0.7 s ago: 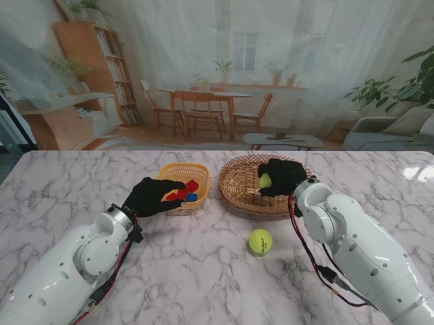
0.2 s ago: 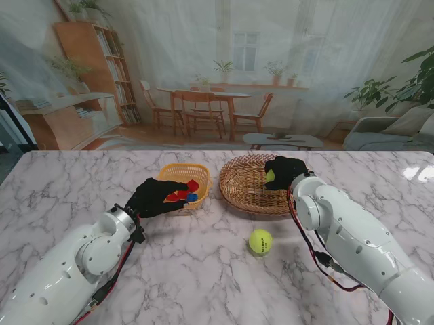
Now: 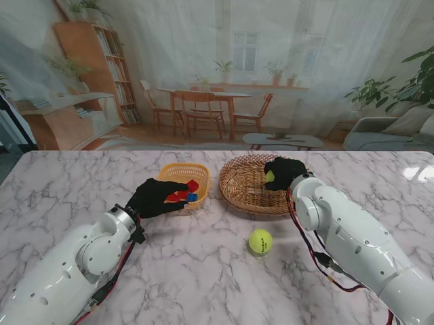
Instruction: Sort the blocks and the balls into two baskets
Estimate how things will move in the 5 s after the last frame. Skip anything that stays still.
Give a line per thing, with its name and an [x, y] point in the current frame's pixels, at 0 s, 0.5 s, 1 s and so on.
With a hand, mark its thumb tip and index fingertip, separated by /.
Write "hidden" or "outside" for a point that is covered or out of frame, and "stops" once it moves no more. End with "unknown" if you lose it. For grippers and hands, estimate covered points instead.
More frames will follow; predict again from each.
yellow tennis ball: [275, 177] [277, 191] [278, 199] [278, 199] [278, 199] [278, 199] [278, 199] [278, 199] [278, 199] hidden [278, 199]
yellow tennis ball: [260, 241] [260, 241] [260, 241] [260, 241] [260, 241] [260, 241] [262, 241] [264, 236] [265, 225] [262, 205] [258, 180]
right black robot hand: [264, 188]/[265, 172] [257, 184]/[259, 165] [251, 188]/[255, 167] [251, 229]/[253, 203] [245, 245]/[247, 221] [245, 252]/[247, 228] [249, 253]/[249, 231] [252, 248]/[250, 228] [254, 236]/[251, 217] [251, 217]/[247, 199] [248, 192]/[246, 176]

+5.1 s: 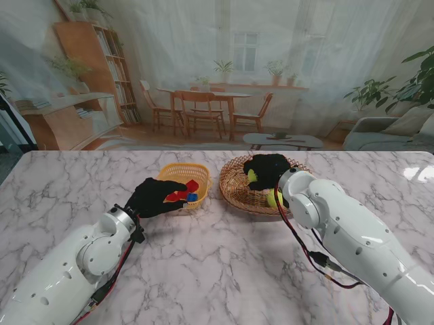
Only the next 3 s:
yellow tennis ball: [258, 175] [256, 172] [253, 181] [244, 181] [249, 185] stops
right black robot hand: [248, 187]/[245, 171] [246, 182]/[244, 169] [242, 186]/[245, 170] [239, 177]/[245, 160] [230, 174]/[234, 153] [231, 188]/[235, 168] [232, 202]/[236, 182]

